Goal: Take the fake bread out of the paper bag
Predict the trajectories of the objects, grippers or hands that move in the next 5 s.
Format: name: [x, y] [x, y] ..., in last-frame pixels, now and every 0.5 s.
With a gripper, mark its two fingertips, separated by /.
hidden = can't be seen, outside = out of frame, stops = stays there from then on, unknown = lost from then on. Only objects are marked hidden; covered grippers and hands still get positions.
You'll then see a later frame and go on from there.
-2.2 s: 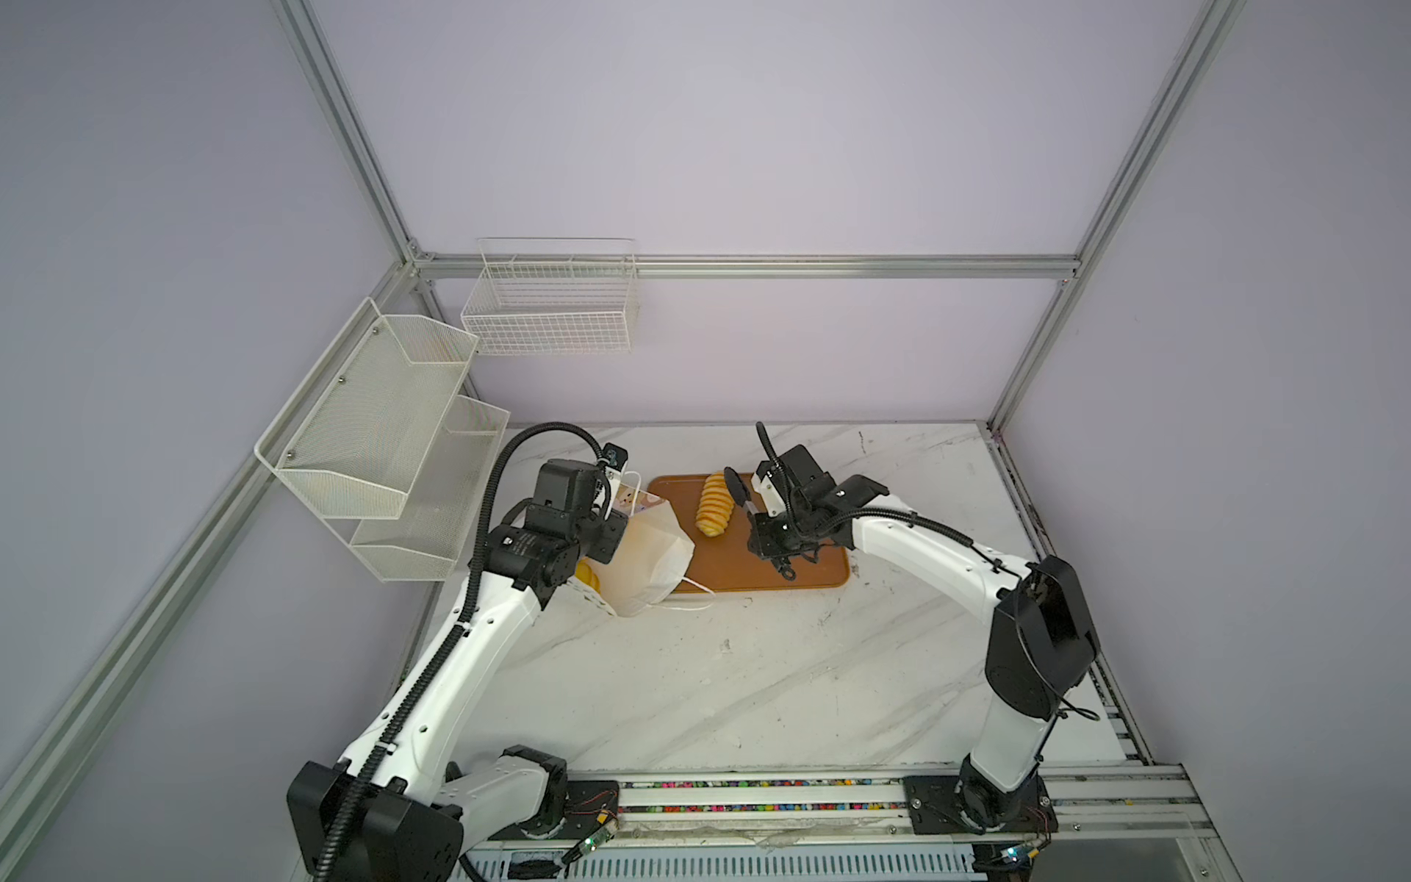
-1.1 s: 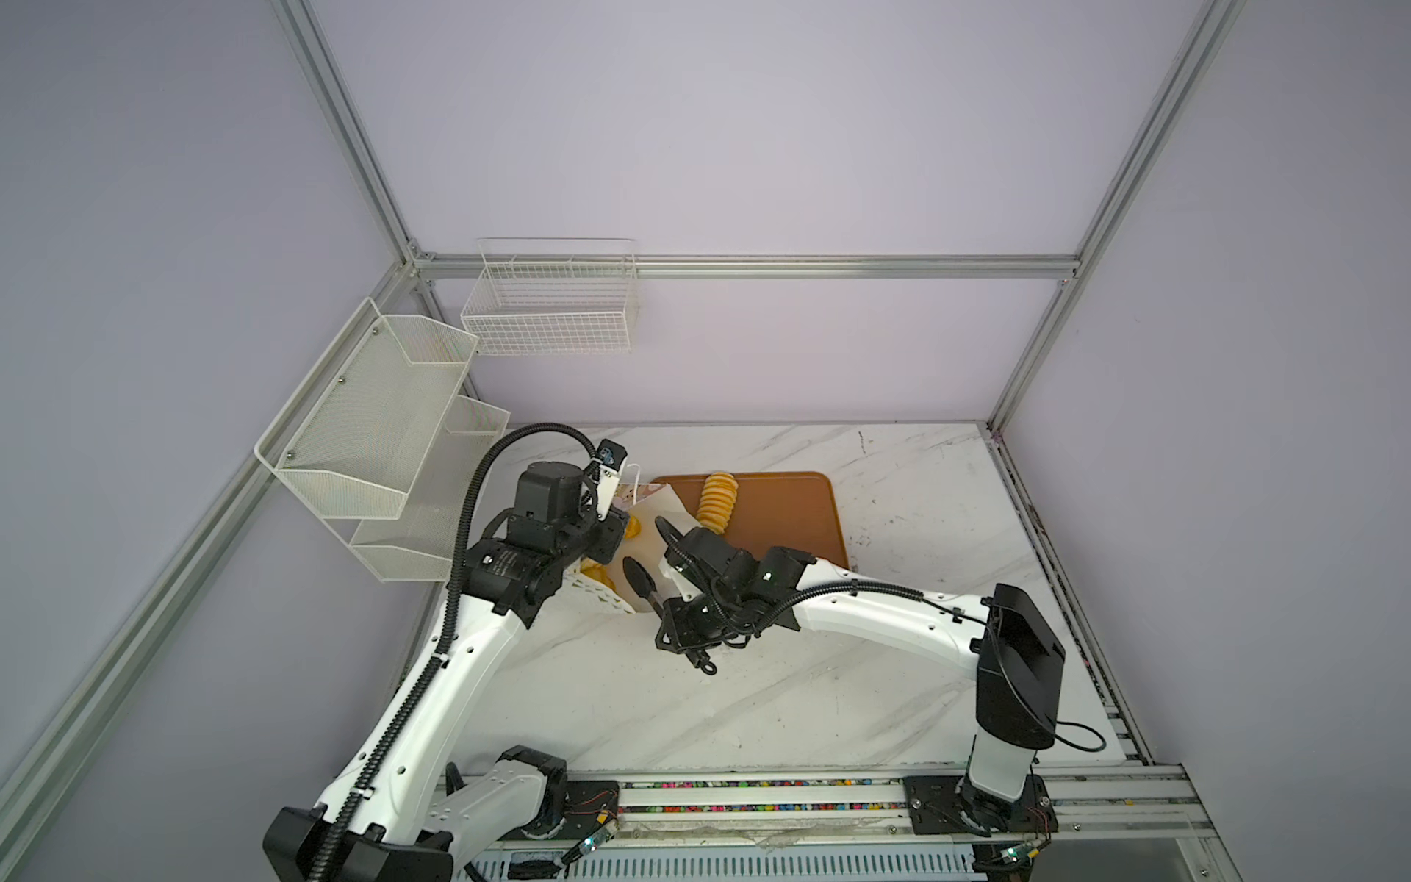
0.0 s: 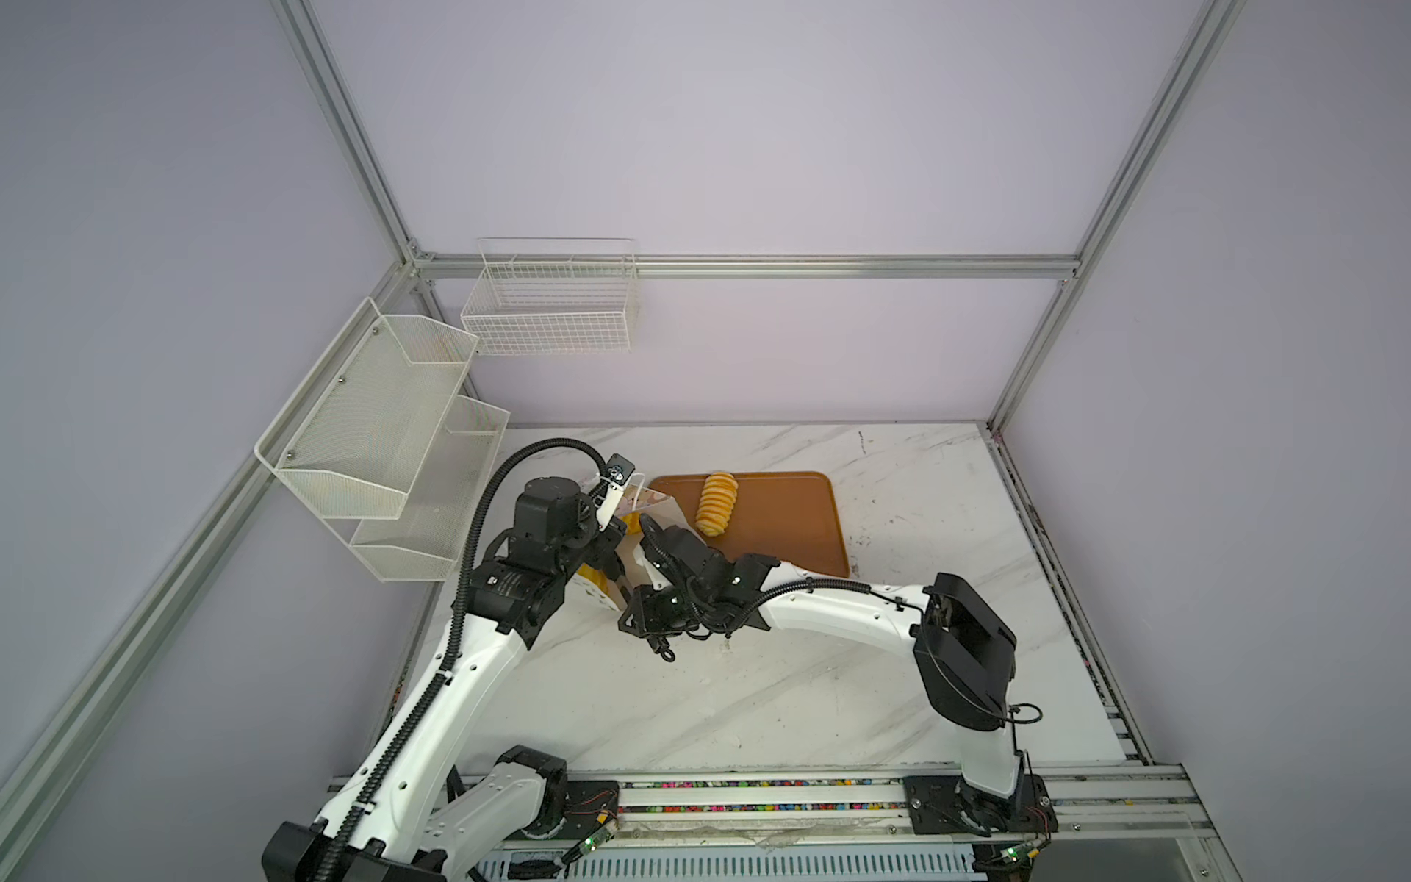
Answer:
black tongs: [639, 602] [650, 602] [655, 579] [655, 574] [658, 565] [661, 566] [665, 579] [668, 582] [659, 589] [653, 584] [648, 574]
robot's left gripper: [603, 502]/[605, 503] [608, 519]/[610, 520] [610, 520]/[612, 521] [611, 521]/[613, 522] stops
robot's right gripper: [620, 626]/[631, 625] [632, 624]/[643, 624] [631, 595]/[642, 598] [631, 588]/[648, 591] [639, 585]/[657, 586] [636, 591]/[660, 587] [650, 611]/[675, 606] [650, 609]/[675, 605] [633, 618]/[656, 619] [625, 596]/[643, 610] [624, 573]/[637, 594]

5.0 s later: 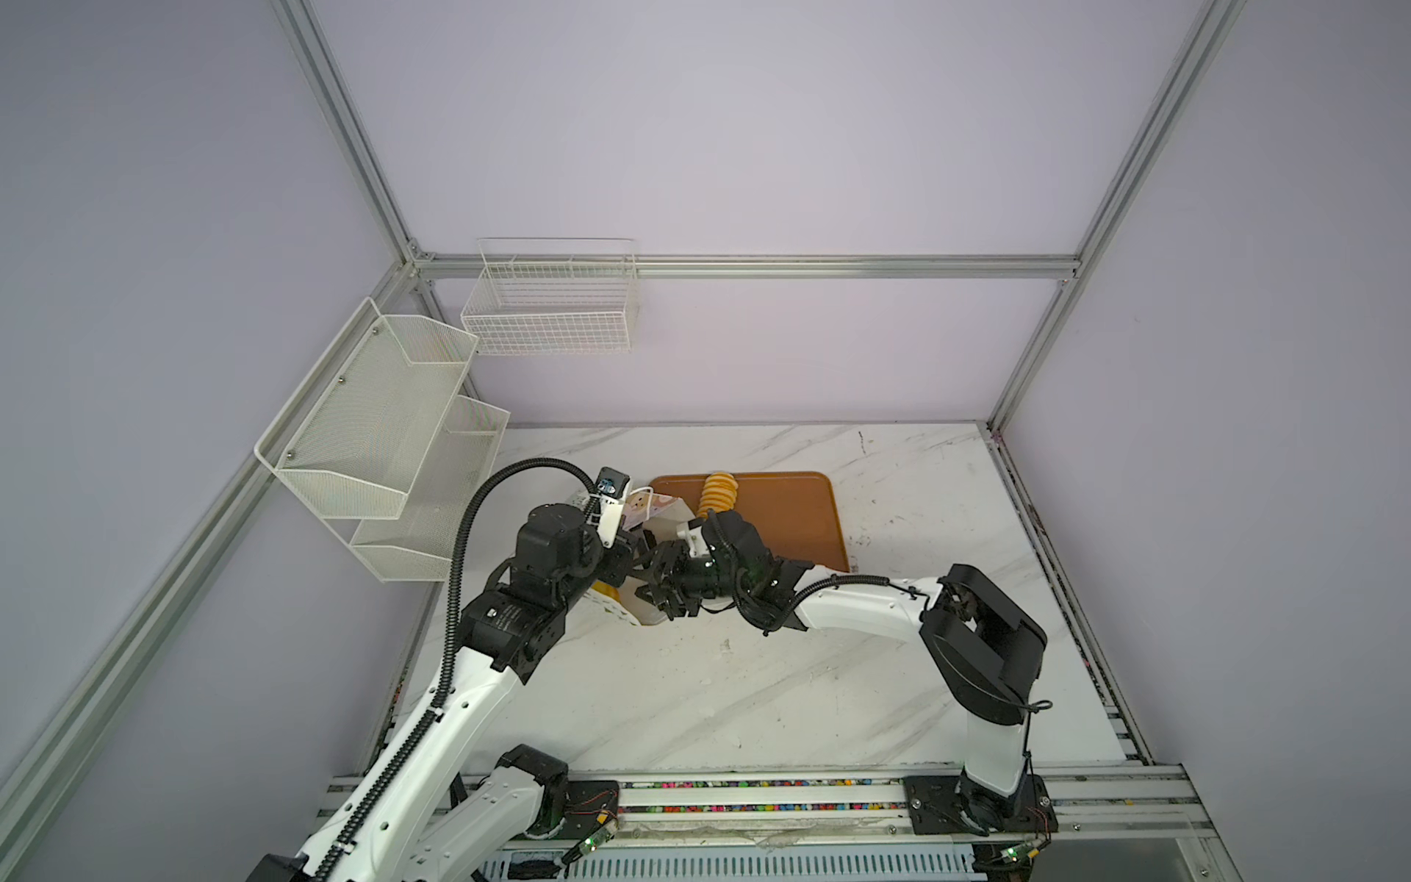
yellow twisted bread roll: hidden hidden [639, 538] hidden hidden hidden [655, 545] [657, 543] [650, 522] [653, 505] [669, 478]
black tongs: [648, 573] [641, 580] [638, 580] [633, 573] [632, 571] [657, 567] [686, 573] [692, 571] [690, 553] [695, 541] [712, 522]
robot's right gripper: [623, 571]/[636, 593] [622, 583]/[632, 605] [621, 579]/[631, 604] [613, 568]/[622, 594] [617, 578]/[622, 589] [637, 574]/[643, 584] [664, 584]/[671, 594] [680, 599]/[689, 606] [674, 580]/[683, 587] [680, 575]/[690, 581] [694, 558]/[704, 563]

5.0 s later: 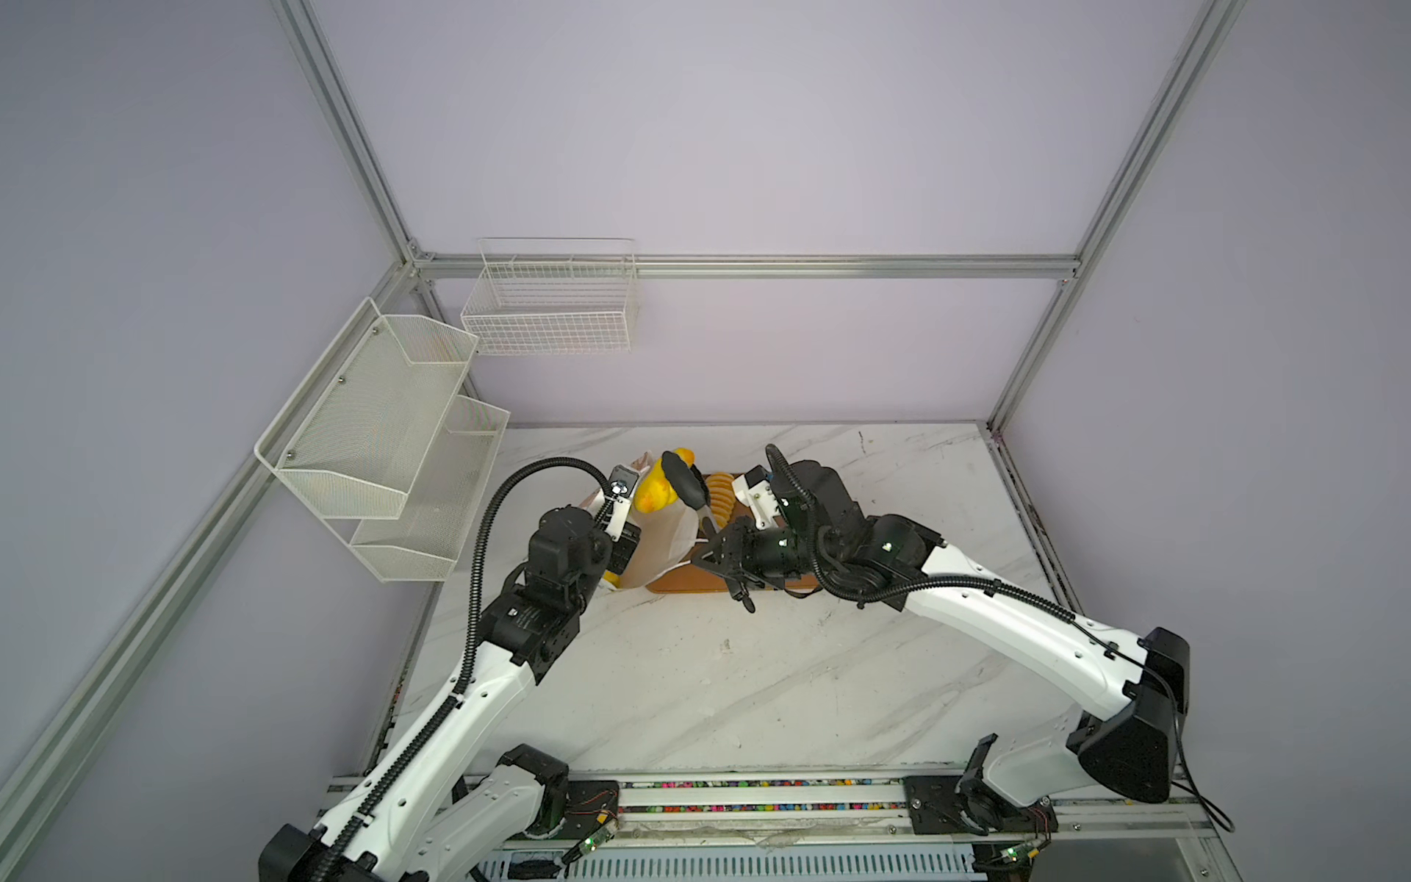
patterned paper bag: [631, 534] [632, 534] [633, 534] [633, 534] [633, 534] [633, 534] [633, 534] [629, 535] [625, 555] [626, 572] [628, 576]
yellow twisted bread roll: [664, 481] [742, 433] [767, 453] [760, 493] [751, 499] [751, 497] [752, 496] hidden [752, 496] stops
black tongs: [708, 525] [775, 478] [796, 488] [785, 517] [776, 519] [770, 509] [769, 505] [734, 535] [718, 562] [718, 567] [733, 544]
robot's right gripper: [693, 559]/[703, 564] [759, 493]/[769, 498] [798, 533]/[810, 533] [791, 546]/[803, 544] [777, 543]/[789, 540] [769, 537]/[792, 532] [767, 531]/[792, 526] [730, 548]/[753, 542] [715, 595]/[737, 589] [700, 593]/[722, 587] [722, 579]/[745, 573]

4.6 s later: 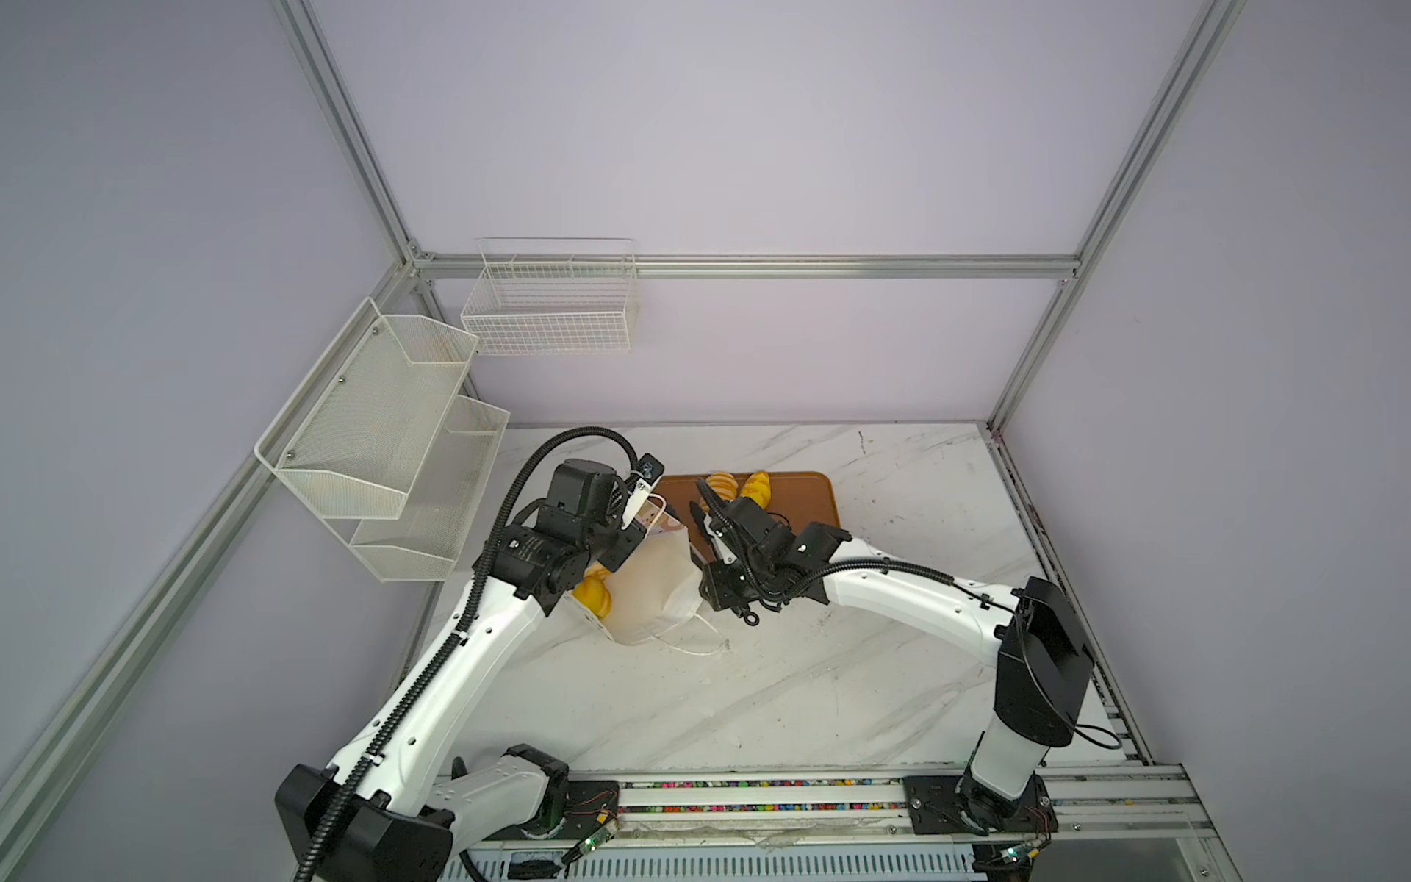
round yellow bread: [591, 595] [591, 595] [591, 595] [589, 593] [587, 591] [586, 593] [587, 593] [588, 593] [604, 580] [625, 556] [636, 531]
black tongs: [719, 567] [734, 552] [736, 626] [687, 630] [655, 624] [637, 624] [635, 623] [633, 622] [650, 605] [676, 581] [686, 565]
robot's left gripper: [622, 513]/[624, 515] [620, 513]/[622, 515] [622, 511]/[623, 512] [622, 509]/[623, 510] [618, 506]/[620, 508] [620, 509]/[622, 510] [621, 511]/[623, 513] [621, 511]/[623, 512] [616, 502]/[618, 504] [607, 496]/[609, 497] [598, 493]/[600, 495]
robot's right gripper: [701, 592]/[722, 586] [730, 577]/[753, 571] [737, 665]/[753, 653] [690, 672]/[707, 657] [678, 658]/[695, 635] [663, 653]/[679, 624] [661, 646]/[674, 619] [664, 640]/[672, 623] [695, 621]/[705, 606] [712, 614]/[722, 601] [719, 602]/[731, 592]

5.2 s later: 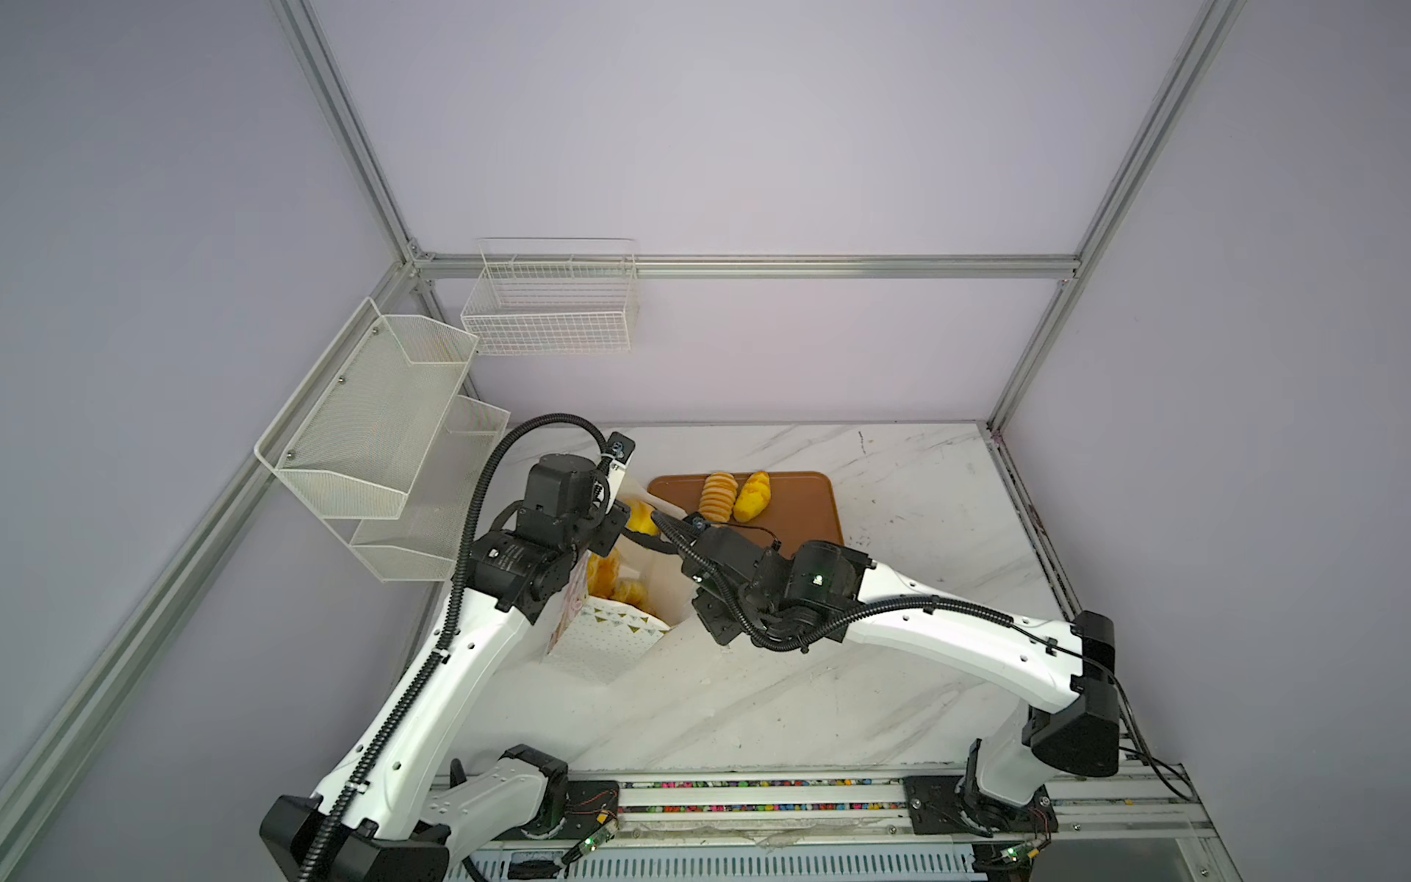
patterned paper bag: [620, 582] [624, 591] [628, 593] [633, 597] [625, 586] [617, 571] [639, 571] [660, 590] [685, 579] stops
brown tray: [747, 531] [747, 531] [754, 531] [771, 533] stops
round yellow bread: [639, 523] [648, 487] [661, 491] [653, 463] [636, 428] [639, 400] [706, 417] [770, 468] [792, 481] [800, 501] [800, 526]
black tongs: [688, 560] [694, 545] [711, 559] [697, 534] [678, 499] [672, 472] [723, 492] [773, 537] [796, 543] [806, 552] [809, 564]
robot's left gripper: [602, 493]/[604, 495] [599, 487]/[601, 488] [599, 487]/[601, 488] [600, 488]/[602, 489] [574, 488]/[576, 489] [567, 466]/[569, 467] [613, 457]/[615, 459] [687, 469]/[688, 471] [745, 503]/[747, 505] [745, 515]/[747, 516] [741, 515]/[742, 517]
robot's right gripper: [706, 598]/[719, 588] [707, 577]/[720, 570] [713, 590]/[725, 584] [702, 561]/[714, 555] [673, 537]/[685, 532] [658, 502]/[669, 499] [703, 517]/[713, 520] [751, 560]/[758, 567] [787, 557]/[794, 565] [781, 568]/[795, 581] [781, 571]/[798, 585]

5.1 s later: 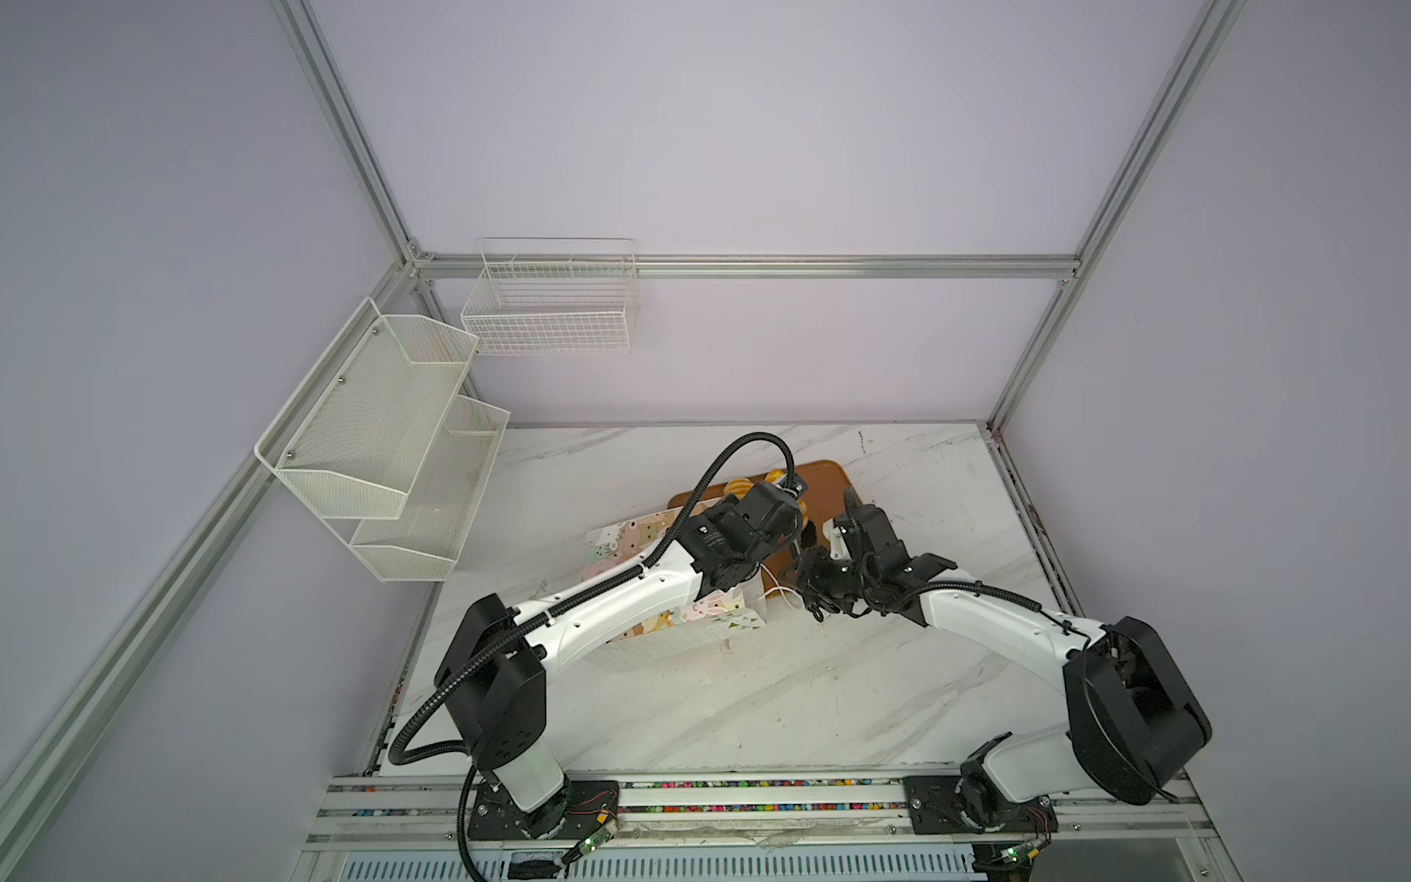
patterned paper bag: [683, 571] [655, 578] [631, 576] [623, 577] [616, 576] stops
round yellow bread: [800, 531] [774, 545] [765, 578] [775, 568] [781, 563] [771, 555] [763, 553] [763, 551] [765, 551] hidden hidden
black tongs: [809, 567] [800, 542] [809, 547] [800, 570] [785, 601] [787, 607] [792, 611] [785, 615] [772, 604] [799, 563] [811, 569]
robot's left gripper: [740, 513]/[741, 515] [682, 493]/[684, 495] [635, 492]/[636, 493] [615, 486]/[617, 487] [602, 486]/[605, 487] stops
robot's right gripper: [780, 575]/[798, 588] [779, 562]/[799, 572] [791, 566]/[812, 574] [803, 575]/[823, 579] [763, 644]/[784, 631] [795, 630]/[816, 614] [794, 642]/[814, 624] [796, 647]/[814, 627] [792, 618]/[802, 608] [799, 582]/[812, 578] [795, 604]/[807, 603]

